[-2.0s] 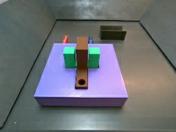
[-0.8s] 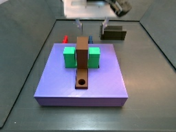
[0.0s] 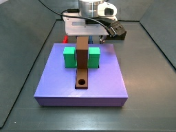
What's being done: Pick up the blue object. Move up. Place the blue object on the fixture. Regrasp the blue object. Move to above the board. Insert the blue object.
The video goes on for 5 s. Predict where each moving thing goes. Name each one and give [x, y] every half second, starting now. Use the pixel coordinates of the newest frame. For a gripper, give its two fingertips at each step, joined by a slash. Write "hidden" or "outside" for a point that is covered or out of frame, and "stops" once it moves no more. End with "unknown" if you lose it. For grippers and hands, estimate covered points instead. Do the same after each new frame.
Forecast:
blue hex-head peg: [91, 41] [91, 41] [91, 41] [92, 40] [93, 39] [94, 36] [97, 28] [108, 22] [117, 19] [119, 18] [117, 23]
gripper: [100, 47]/[82, 48] [100, 48]/[82, 48] [95, 47]/[87, 47] [97, 46]/[89, 46] [97, 44]/[89, 44] [98, 37]/[90, 38] [101, 32]/[93, 32] [112, 22]/[104, 23] [122, 18]/[113, 19] [124, 17]/[115, 19] [121, 23]/[113, 25]

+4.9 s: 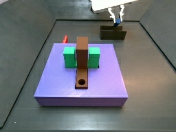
blue hex-head peg: [117, 23] [115, 26] [115, 27] stops
gripper: [122, 21]/[114, 23] [120, 24]/[112, 26] [119, 25]/[111, 27] [119, 26]/[111, 28] [126, 22]/[108, 26] [128, 22]/[110, 25] [127, 22]/[109, 23] [125, 23]/[107, 22] [126, 20]/[108, 20] [126, 19]/[109, 20] [124, 23]/[107, 27]

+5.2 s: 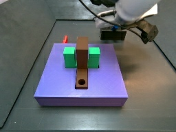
gripper: [125, 24]/[108, 27] [126, 25]/[109, 29] [126, 26]/[108, 29] [125, 27]/[108, 30] [121, 27]/[113, 28] [121, 26]/[113, 27] [122, 25]/[114, 27] [128, 5]/[119, 6] outside outside outside

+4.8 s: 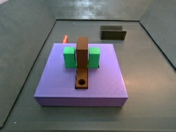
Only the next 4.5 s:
blue hex-head peg: hidden hidden [82, 1] [80, 19] [79, 50] [81, 64] [81, 67] [81, 68] [82, 70] [83, 74]
gripper: outside outside outside [90, 6]/[69, 6] [85, 45]/[66, 46] [90, 60]/[72, 61] [90, 61]/[72, 62] [88, 63]/[71, 64] [91, 67]/[74, 69] [91, 70]/[75, 72]

